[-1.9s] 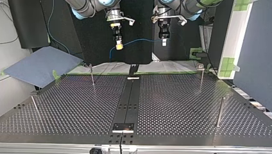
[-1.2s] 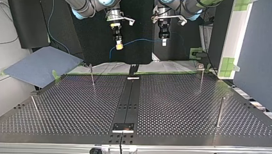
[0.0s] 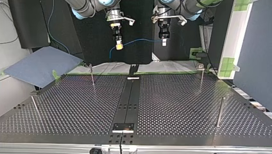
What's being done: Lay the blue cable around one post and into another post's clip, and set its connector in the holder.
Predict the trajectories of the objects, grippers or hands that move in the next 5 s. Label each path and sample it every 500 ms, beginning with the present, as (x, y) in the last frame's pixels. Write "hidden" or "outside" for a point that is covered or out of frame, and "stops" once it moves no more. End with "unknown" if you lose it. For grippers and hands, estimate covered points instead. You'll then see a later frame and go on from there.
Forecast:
blue cable: (141, 40) (141, 40) (141, 40) (142, 38) (143, 37) (143, 38) (143, 40) (144, 43) (143, 49) (141, 61) (144, 68)
robot's left gripper: (164, 45) (164, 45) (164, 45) (164, 43) (164, 42) (164, 42) (164, 42) (164, 44) (167, 56) (175, 73) (187, 76)
robot's right gripper: (120, 47) (120, 47) (120, 47) (121, 45) (123, 42) (123, 42) (123, 42) (127, 45) (118, 51) (107, 63) (101, 72)

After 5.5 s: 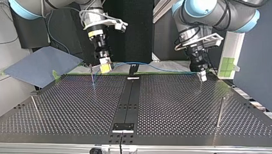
blue cable: (149, 65) (168, 63) (177, 67) (181, 77) (188, 84) (189, 90) (189, 94) (186, 96) (182, 97) (178, 99) (175, 100)
robot's left gripper: (204, 80) (231, 87) (242, 92) (242, 99) (255, 110) (249, 115) (249, 119) (250, 120) (244, 117) (233, 115) (231, 113)
robot's right gripper: (108, 68) (130, 65) (131, 68) (136, 74) (140, 82) (144, 88) (146, 93) (147, 92) (145, 92) (137, 98) (131, 100)

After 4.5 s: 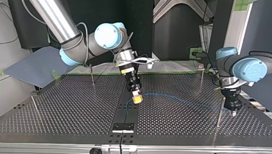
blue cable: (178, 99) (175, 100) (172, 101) (172, 99) (172, 98) (169, 97) (165, 97) (159, 95) (153, 94) (152, 89) (151, 80)
robot's left gripper: (233, 115) (231, 113) (227, 107) (225, 104) (224, 104) (222, 102) (221, 102) (220, 102) (216, 100) stops
robot's right gripper: (137, 98) (131, 100) (130, 98) (130, 95) (129, 94) (122, 89) (108, 85) (96, 79) (81, 72) (69, 66) (71, 57)

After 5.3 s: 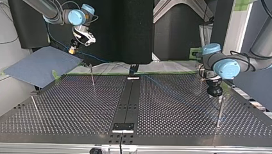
robot's left gripper: (215, 99) (215, 99) (215, 99) (216, 99) (216, 99) (216, 99) (215, 98) (222, 91) (225, 84) (234, 90) (257, 96)
robot's right gripper: (74, 50) (74, 41) (69, 46) (62, 52) (68, 56) (70, 60) (76, 60) (81, 60) stops

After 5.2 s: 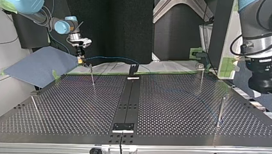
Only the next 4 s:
robot's left gripper: (266, 99) (239, 88) (228, 79) (231, 77) (239, 75) (246, 73) (246, 73) (246, 73) (237, 73)

